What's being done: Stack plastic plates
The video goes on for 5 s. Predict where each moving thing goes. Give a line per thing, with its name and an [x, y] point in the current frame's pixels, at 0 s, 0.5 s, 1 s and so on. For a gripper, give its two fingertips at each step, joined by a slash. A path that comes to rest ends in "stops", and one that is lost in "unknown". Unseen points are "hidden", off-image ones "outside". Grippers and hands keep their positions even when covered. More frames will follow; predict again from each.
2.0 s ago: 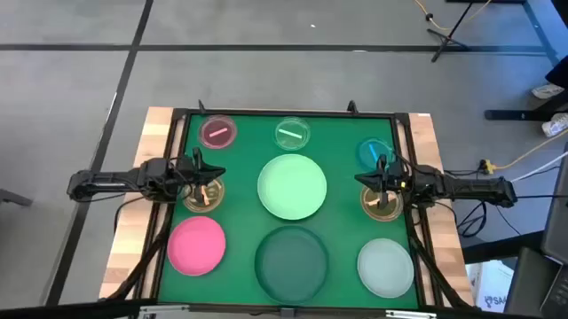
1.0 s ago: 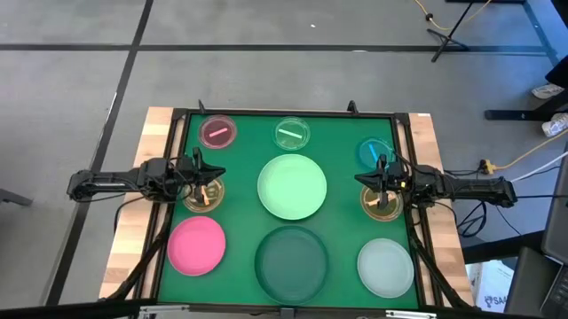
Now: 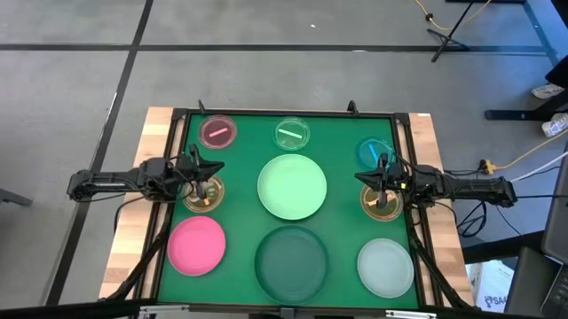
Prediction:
robot's left gripper: [223, 164]/[224, 165] [220, 159]/[220, 160] [219, 156]/[219, 157] [224, 163]/[224, 164] [223, 160]/[223, 161] [220, 153]/[220, 154] [211, 147]/[211, 148] stops
robot's right gripper: [355, 176]/[355, 176] [357, 171]/[357, 170] [350, 170]/[350, 170] [336, 171]/[336, 171] [318, 187]/[318, 187] [311, 221]/[311, 221] [304, 229]/[304, 225] [313, 235]/[315, 226] [309, 240]/[312, 232] [309, 235]/[310, 234] [308, 234]/[308, 234]

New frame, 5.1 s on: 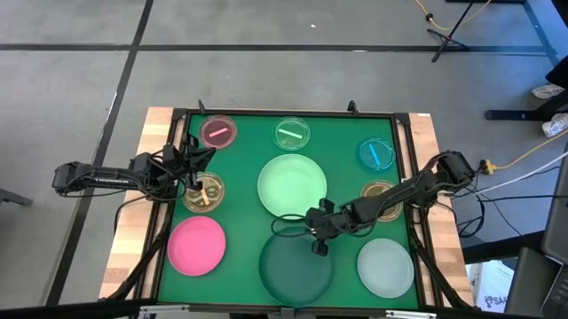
dark green plate: [296, 267] [299, 244] [293, 204] [293, 180] [291, 184] stops
robot's right gripper: [307, 233]/[307, 233] [307, 207]/[307, 207] [306, 159]/[306, 159] [307, 152]/[307, 152] [304, 156]/[304, 156] [305, 159]/[307, 154] [323, 163]/[325, 155] [338, 179]/[340, 170] [349, 211]/[350, 202] [370, 240]/[369, 231] [371, 245]/[370, 237]

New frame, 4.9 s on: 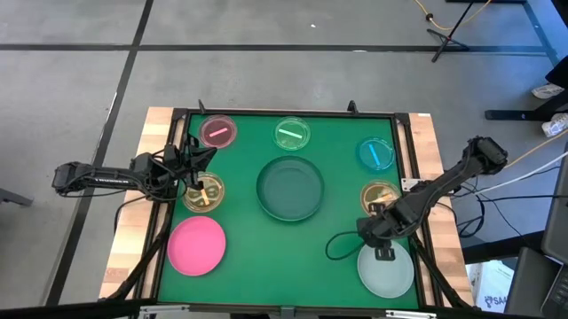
pale blue-grey plate: [385, 268] [385, 268] [373, 272] [357, 272] [321, 239] [297, 190] [292, 183] [293, 187] stops
robot's left gripper: [216, 149]/[216, 150] [216, 149]/[216, 150] [216, 148]/[216, 150] [216, 148]/[216, 149] [216, 148]/[216, 149] [215, 148]/[215, 149] [214, 148]/[215, 149] [214, 148]/[215, 149] [214, 148]/[215, 149] [214, 148]/[215, 149] [232, 157]/[232, 163]
robot's right gripper: [372, 244]/[371, 236] [369, 247]/[368, 239] [369, 245]/[369, 244] [354, 244]/[354, 244] [326, 210]/[326, 210] [309, 166]/[309, 166] [304, 165]/[304, 165] [303, 166]/[303, 166] [303, 167]/[303, 167] [302, 171]/[304, 166] [305, 198]/[305, 189]

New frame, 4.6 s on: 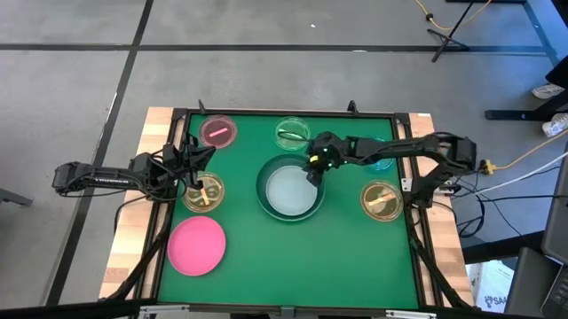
bright pink plate: [196, 245] [196, 245] [196, 245] [196, 245] [196, 246] [196, 247] [201, 251] [215, 255] [238, 245] [267, 220] [283, 195]
robot's left gripper: [214, 148]/[215, 149] [237, 164]/[237, 172] [242, 192]/[241, 201] [227, 214]/[226, 222] [220, 220]/[218, 228] [216, 222]/[215, 230] [213, 224]/[213, 229] [219, 229]/[219, 230] [240, 221]/[240, 221] [258, 189]/[258, 190] [272, 170]/[272, 170]
robot's right gripper: [302, 170]/[305, 164] [308, 208]/[307, 199] [312, 223]/[311, 214] [311, 222]/[310, 213] [311, 222]/[310, 213] [311, 222]/[310, 213] [311, 221]/[310, 211] [311, 219]/[310, 210] [310, 214]/[310, 205] [308, 204]/[309, 195] [306, 197]/[308, 188]

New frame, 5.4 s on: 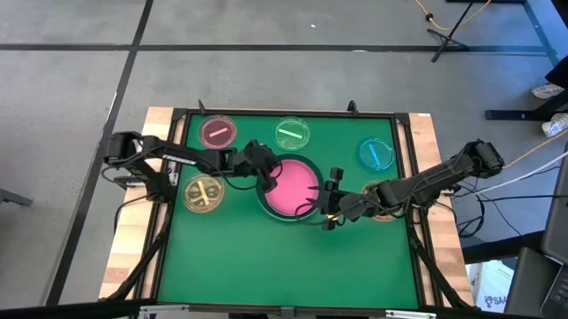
small translucent orange plate: [382, 200] [382, 200] [382, 200] [382, 200] [382, 200] [382, 200] [377, 198] [366, 193] [354, 188] [328, 186] [301, 189]
robot's left gripper: [278, 165]/[279, 165] [277, 168]/[278, 170] [277, 164]/[279, 169] [279, 174]/[279, 179] [275, 179]/[276, 185] [275, 177]/[276, 183] [275, 177]/[276, 183] [275, 177]/[276, 183] [275, 177]/[276, 183] [275, 178]/[276, 184] [265, 180]/[265, 186]
robot's right gripper: [307, 197]/[309, 188] [309, 198]/[310, 189] [310, 198]/[311, 189] [326, 211]/[327, 202] [355, 216]/[359, 209] [362, 213]/[367, 206] [363, 210]/[367, 204] [365, 205]/[365, 204] [355, 207]/[355, 207] [330, 202]/[330, 202] [305, 209]/[305, 209]

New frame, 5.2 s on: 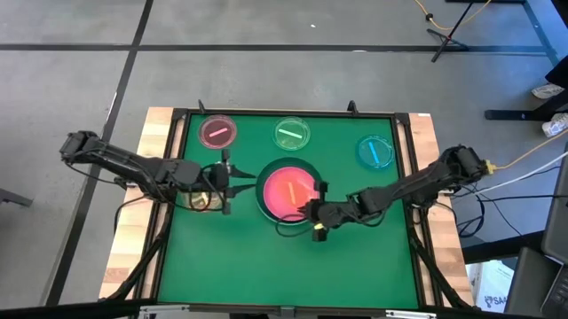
small translucent orange plate: [203, 192] [203, 192] [203, 192] [203, 192] [203, 192] [203, 191] [205, 185] [210, 180] [221, 177] [246, 173] [264, 174]
robot's left gripper: [256, 178]/[256, 184] [253, 177]/[253, 184] [253, 177]/[253, 184] [242, 189]/[243, 194] [225, 195]/[227, 200] [220, 197]/[222, 202] [217, 198]/[219, 201] [218, 198]/[218, 198] [225, 194]/[225, 195] [246, 195]/[246, 195] [276, 197]/[276, 197]
robot's right gripper: [298, 209]/[298, 209] [295, 206]/[295, 206] [296, 212]/[296, 205] [308, 223]/[308, 213] [310, 229]/[310, 219] stops

